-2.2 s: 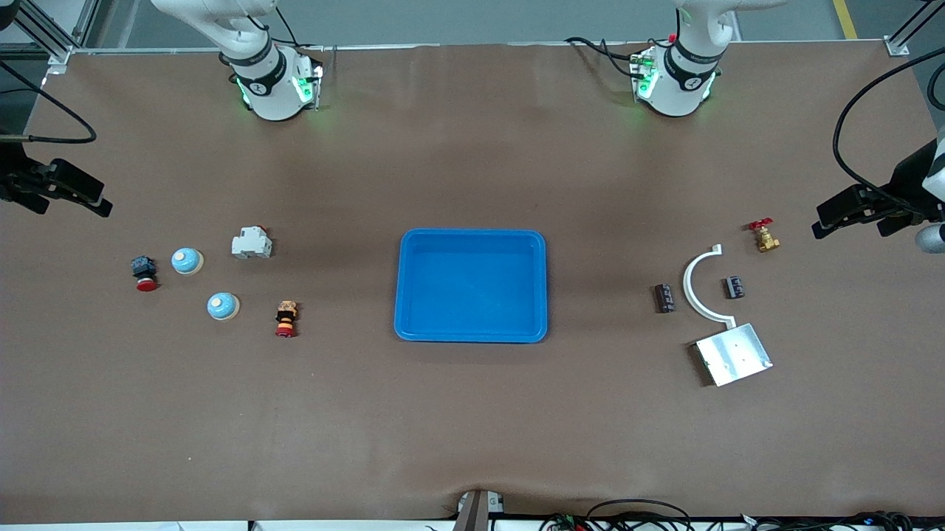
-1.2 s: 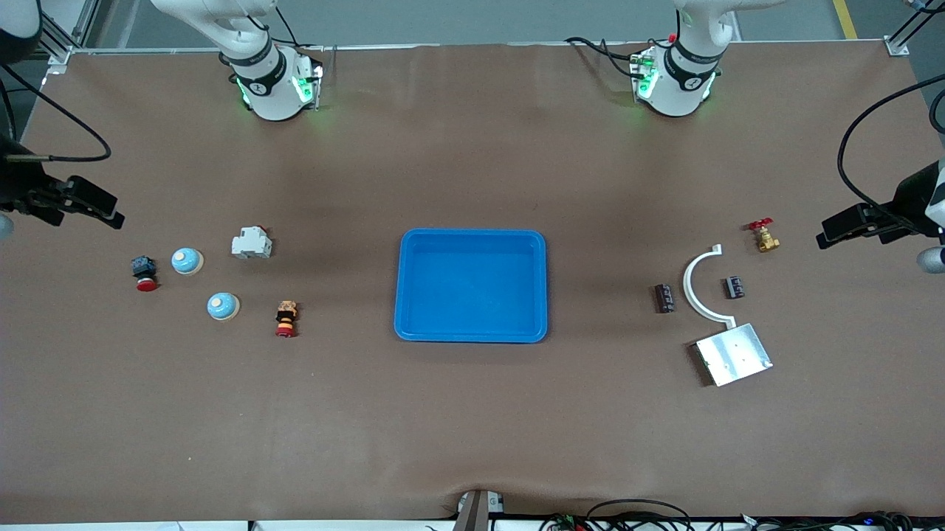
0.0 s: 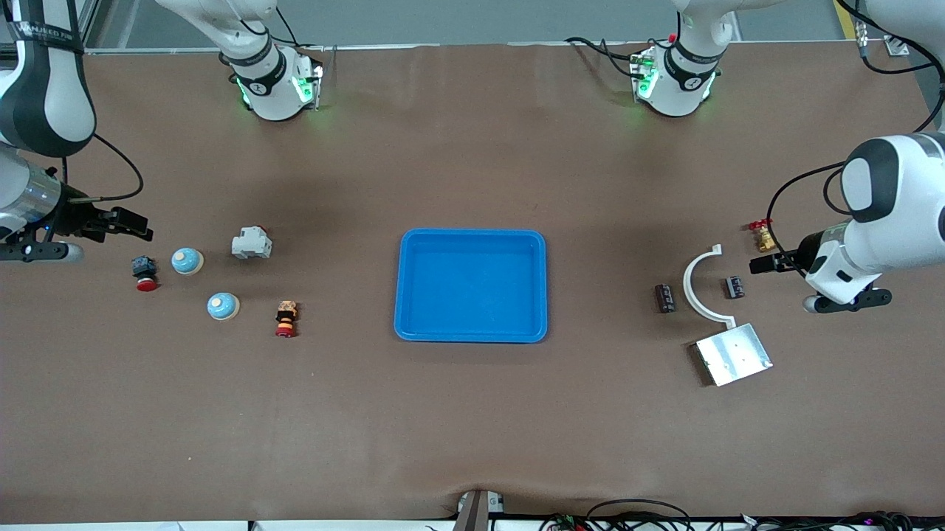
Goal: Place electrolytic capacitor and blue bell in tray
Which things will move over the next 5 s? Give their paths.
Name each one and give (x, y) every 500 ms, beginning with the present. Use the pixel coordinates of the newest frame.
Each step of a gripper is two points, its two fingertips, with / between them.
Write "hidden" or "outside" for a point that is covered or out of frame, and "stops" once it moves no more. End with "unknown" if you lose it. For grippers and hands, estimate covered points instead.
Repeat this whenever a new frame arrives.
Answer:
light blue bell: (186, 261) (186, 261) (186, 261) (186, 261) (186, 261) (186, 261) (186, 261) (189, 262) (189, 265) (200, 272) (231, 276)
black electrolytic capacitor: (734, 286) (734, 286) (734, 286) (734, 286) (734, 286) (734, 286) (748, 289) (741, 274) (687, 270) (603, 278) (567, 277)
robot's left gripper: (753, 269)/(796, 263) (745, 280)/(784, 273) (729, 289)/(766, 282) (721, 289)/(757, 282) (720, 288)/(756, 282) (729, 287)/(743, 285) (742, 289)/(756, 287) (738, 275)/(753, 271) (681, 271)/(695, 263) (600, 276)/(613, 267) (527, 273)/(539, 264)
robot's right gripper: (106, 238)/(150, 236) (120, 241)/(162, 239) (140, 245)/(180, 241) (138, 247)/(177, 243) (151, 252)/(189, 248) (159, 256)/(196, 253) (164, 258)/(201, 255) (173, 261)/(204, 259) (178, 264)/(203, 262) (187, 272)/(212, 271) (197, 270)/(223, 270)

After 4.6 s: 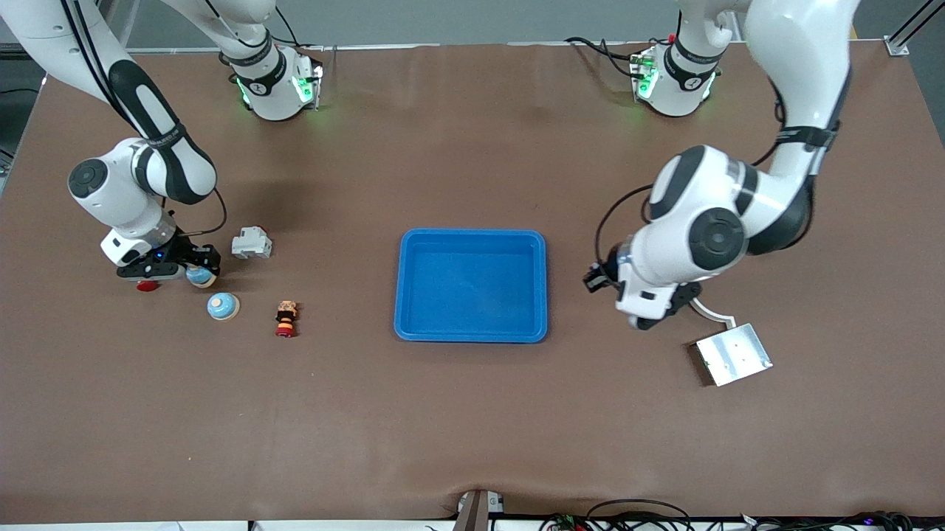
light blue bell: (201, 273) (235, 276) (269, 280) (303, 283) (336, 298) (368, 301) (382, 305) (395, 308) (405, 310) (413, 308) (420, 307)
black electrolytic capacitor: (594, 279) (563, 277) (533, 275) (503, 273) (503, 273) (503, 273) (509, 270) (515, 265) stops
robot's left gripper: (591, 276)/(604, 268) (523, 272)/(535, 264) (511, 269)/(522, 261) (510, 265)/(521, 258) (510, 265)/(522, 258) (509, 266)/(522, 257) (503, 270)/(535, 248) (549, 257)/(589, 238) (616, 256)/(661, 243) (680, 272)/(726, 264) (670, 289)/(713, 283)
robot's right gripper: (190, 273)/(215, 271) (198, 270)/(224, 270) (249, 273)/(274, 278) (294, 277)/(319, 287) (330, 290)/(354, 303) (362, 291)/(384, 305) (373, 294)/(395, 309) (385, 297)/(406, 313) (397, 302)/(418, 319) (407, 295)/(427, 312) (412, 294)/(431, 311)

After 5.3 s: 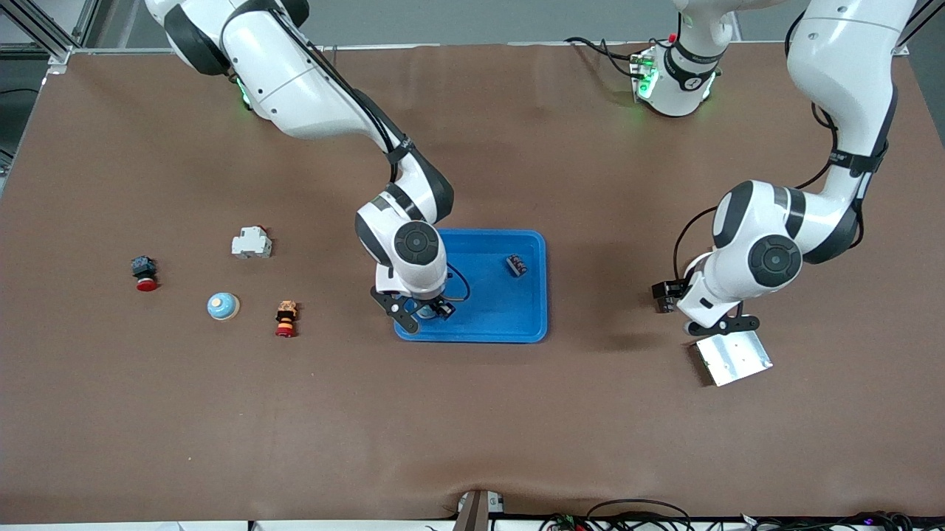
dark brown electrolytic capacitor: (664, 298) (664, 298) (664, 298) (660, 298) (653, 298) (650, 299) (650, 301) (651, 307) (650, 315) (620, 313) (581, 310)
robot's left gripper: (661, 294)/(703, 289) (651, 297)/(690, 293) (644, 295)/(682, 291) (640, 295)/(677, 290) (642, 296)/(670, 291) (648, 297)/(661, 294) (649, 298)/(662, 295) (651, 306)/(664, 303) (652, 313)/(666, 309) (623, 312)/(636, 305) (581, 302)/(594, 294)
robot's right gripper: (420, 294)/(438, 312) (424, 293)/(442, 311) (421, 292)/(443, 314) (414, 291)/(441, 317) (386, 296)/(415, 322) (327, 295)/(365, 318) (246, 303)/(290, 323) (220, 313)/(265, 326) (207, 311)/(249, 320) (193, 303)/(235, 309) (185, 304)/(224, 308)

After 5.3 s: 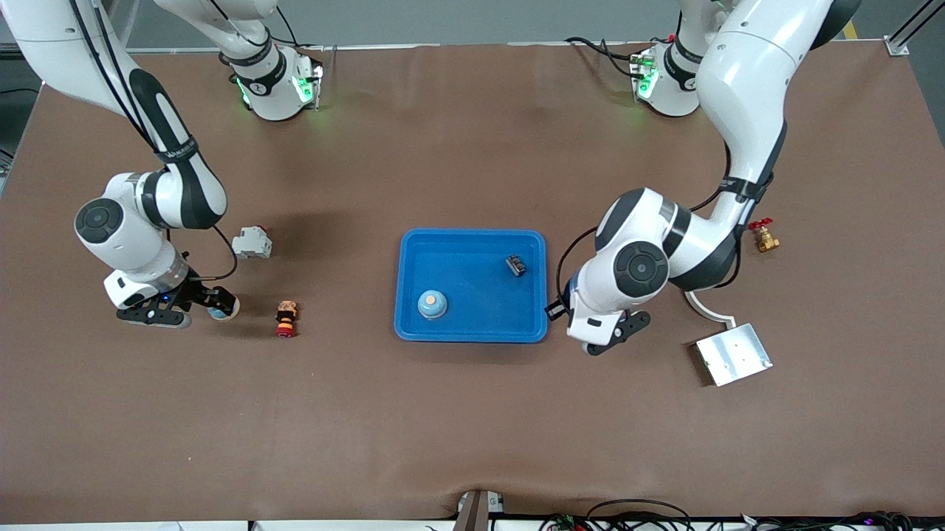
light blue bell: (222, 305) (222, 306) (222, 306) (222, 307) (226, 305) (227, 300) (224, 278) (254, 265) (298, 253) (342, 242) (376, 239)
dark brown electrolytic capacitor: (555, 308) (532, 308) (508, 307) (495, 308) (498, 309) (499, 310) (505, 310) (514, 305) stops
robot's left gripper: (559, 306)/(572, 299) (523, 314)/(535, 307) (504, 311)/(516, 303) (497, 305)/(508, 297) (501, 307)/(512, 299) (498, 310)/(516, 298) (490, 319)/(521, 297) (494, 323)/(527, 300) (545, 305)/(582, 277) (634, 273)/(679, 253) (728, 227)/(778, 222)
robot's right gripper: (188, 308)/(227, 312) (194, 305)/(231, 310) (199, 307)/(235, 311) (203, 307)/(238, 312) (212, 309)/(237, 312) (215, 302)/(241, 305) (213, 279)/(239, 284) (244, 264)/(270, 273) (291, 249)/(316, 261) (334, 238)/(357, 252) (367, 233)/(388, 248)

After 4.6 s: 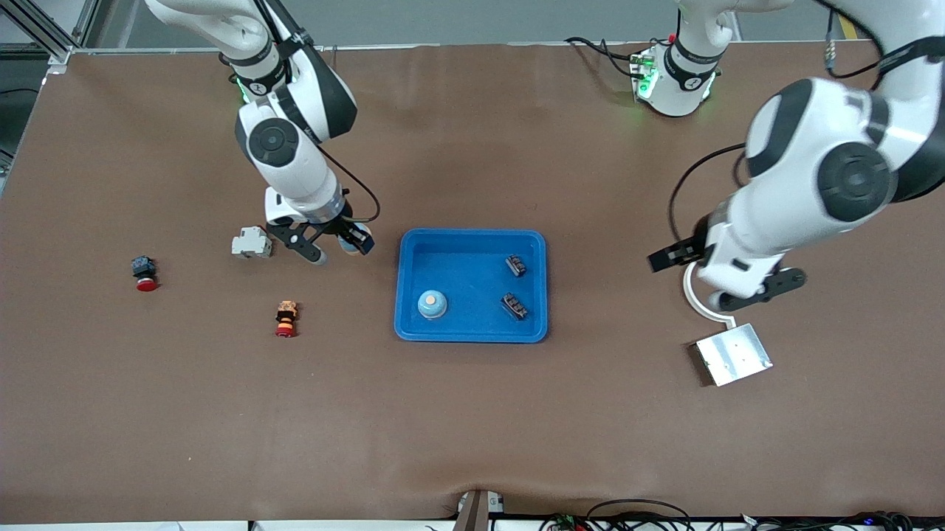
light blue bell: (353, 239) (384, 239) (409, 254) (423, 263) (431, 270) stops
robot's left gripper: (657, 263)/(705, 247) (744, 221)/(794, 218) (761, 216)/(810, 212) (774, 218)/(825, 214) (801, 237)/(855, 235) (803, 241)/(857, 238) (801, 242)/(854, 239) (784, 246)/(837, 244) (792, 253)/(847, 251) (825, 254)/(887, 252) (836, 214)/(901, 212)
robot's right gripper: (343, 235)/(364, 250) (373, 234)/(393, 250) (399, 247)/(418, 264) (416, 257)/(433, 275) (421, 264)/(438, 282) (420, 265)/(436, 283) (422, 263)/(438, 281) (422, 262)/(439, 280) (418, 257)/(442, 283) (417, 262)/(440, 288) (406, 265)/(431, 292)

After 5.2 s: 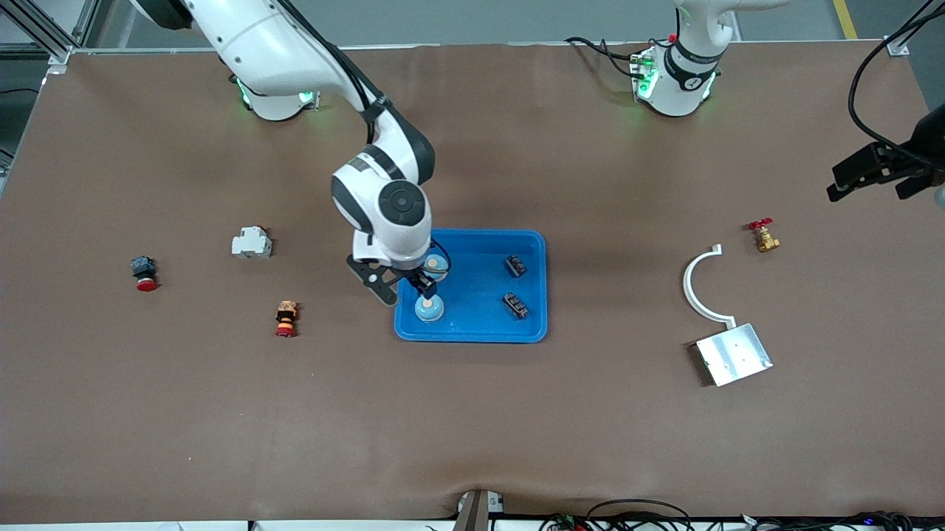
robot's left gripper: (832, 198)/(895, 196) (817, 188)/(878, 185) stops
robot's right gripper: (393, 264)/(421, 292) (317, 265)/(354, 289) (242, 271)/(287, 288) (161, 291)/(212, 301) (97, 302)/(153, 304) (63, 288)/(122, 289) (38, 234)/(101, 237) (34, 216)/(95, 219) (37, 211)/(97, 214) (49, 198)/(107, 199) (51, 191)/(109, 192)

